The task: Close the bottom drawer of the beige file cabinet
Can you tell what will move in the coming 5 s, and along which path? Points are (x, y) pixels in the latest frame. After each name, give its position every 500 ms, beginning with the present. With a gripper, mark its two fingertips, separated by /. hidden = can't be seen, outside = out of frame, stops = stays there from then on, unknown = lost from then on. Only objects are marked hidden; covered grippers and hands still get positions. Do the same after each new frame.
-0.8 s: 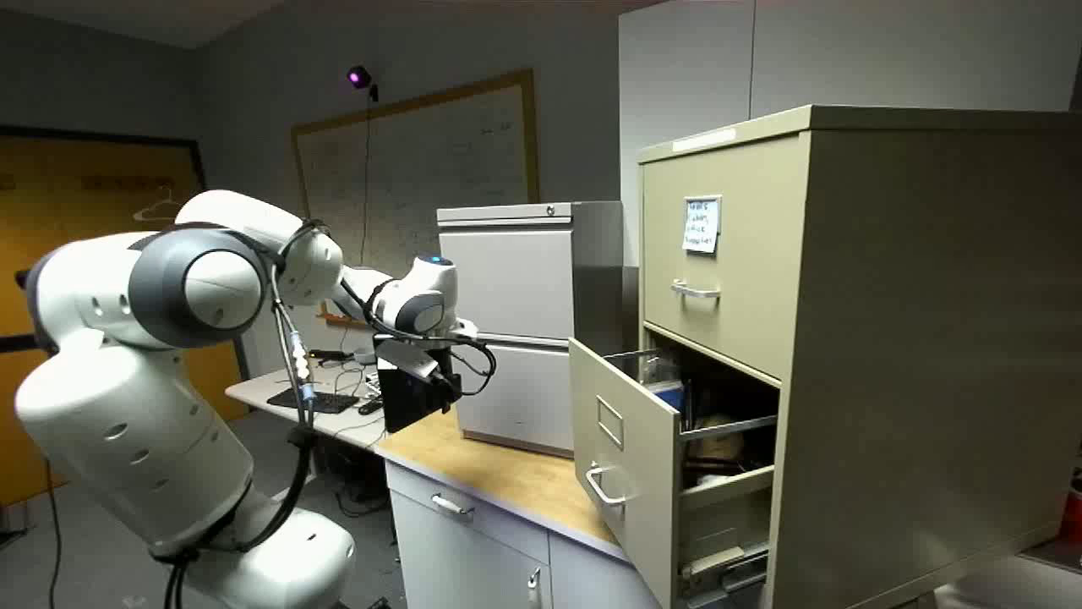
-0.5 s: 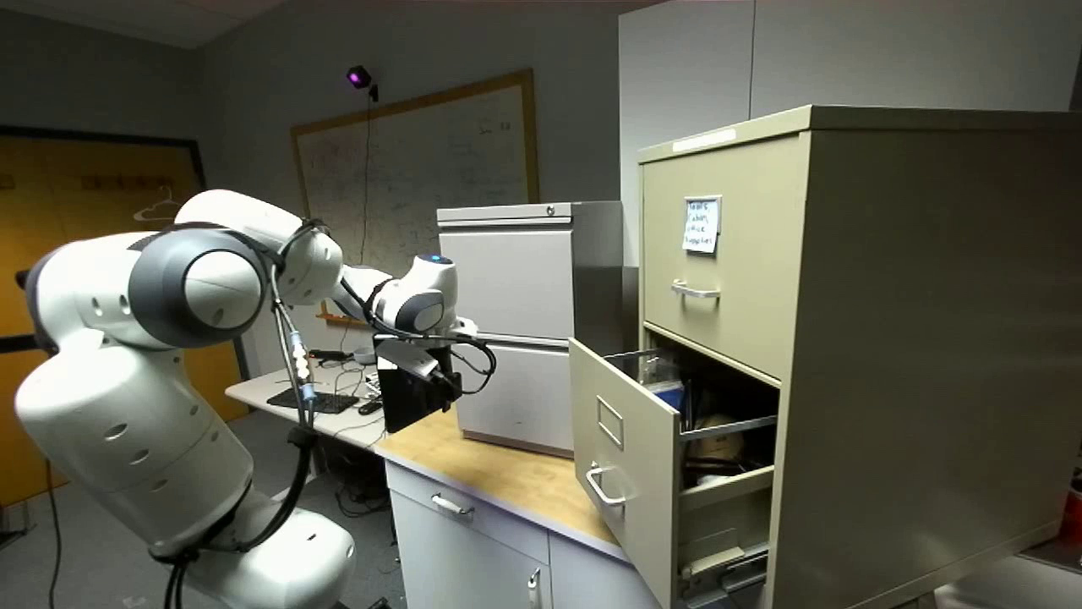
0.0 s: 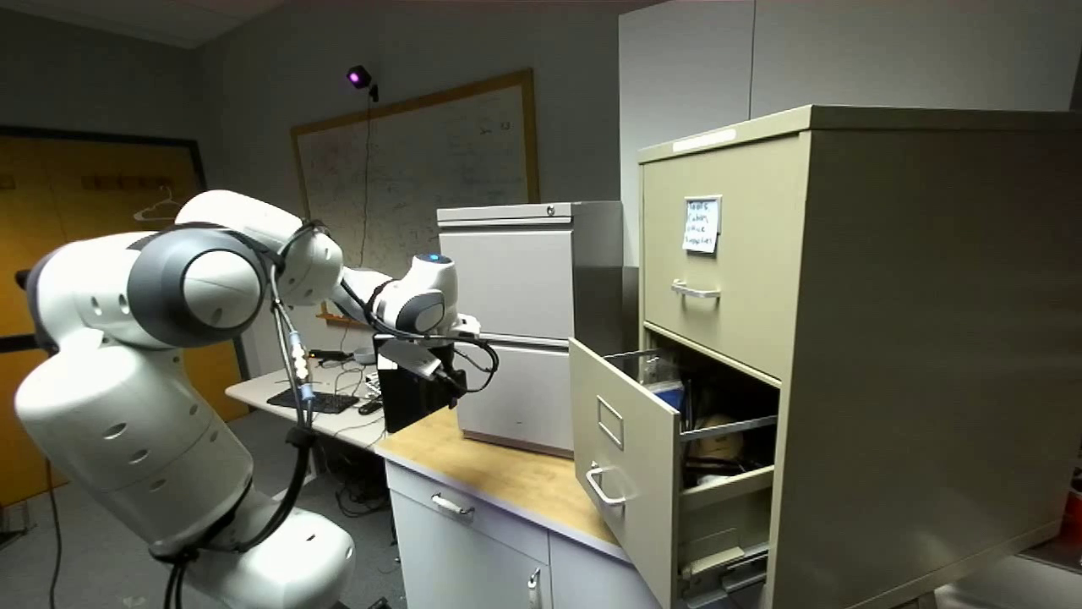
beige bottom drawer: (659, 467) (659, 467) (659, 467) (659, 467) (662, 466) (666, 465) (674, 462) (683, 459) stops
gripper: (451, 406)/(423, 391) (484, 397)/(472, 387) (523, 412)/(523, 412) (561, 425)/(561, 424) (576, 419)/(576, 419) (580, 402)/(580, 402) (591, 374)/(591, 374) (619, 337)/(619, 336) (608, 333)/(608, 333) (567, 346)/(567, 345) (572, 399)/(572, 399)

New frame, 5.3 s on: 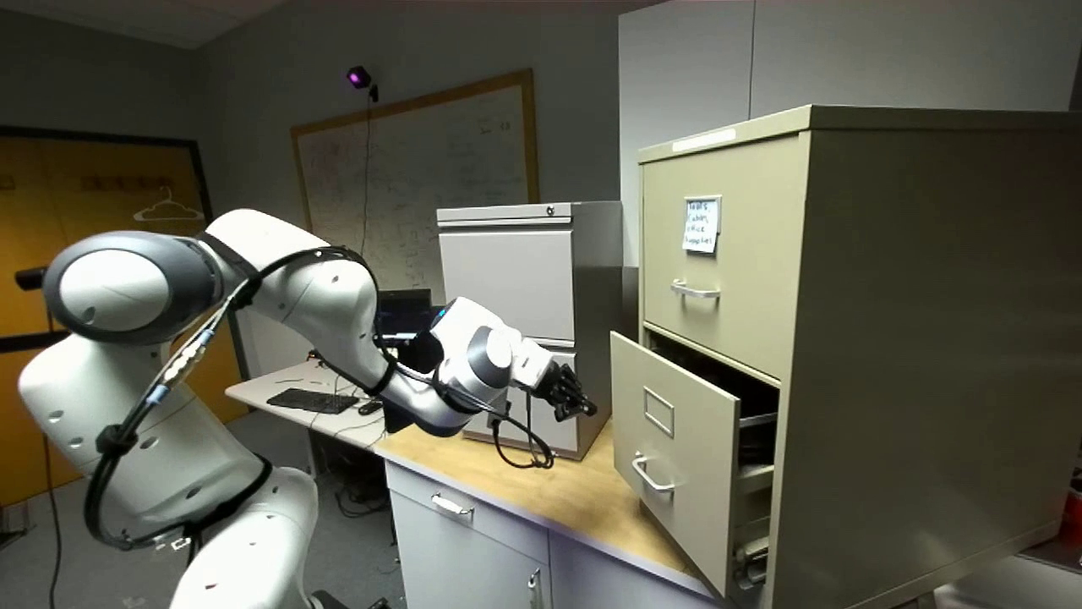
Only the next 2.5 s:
gripper: (591, 412)/(591, 411) (633, 389)/(633, 388) (641, 379)/(641, 378) (626, 384)/(626, 384) (638, 377)/(638, 376) (624, 369)/(624, 369)

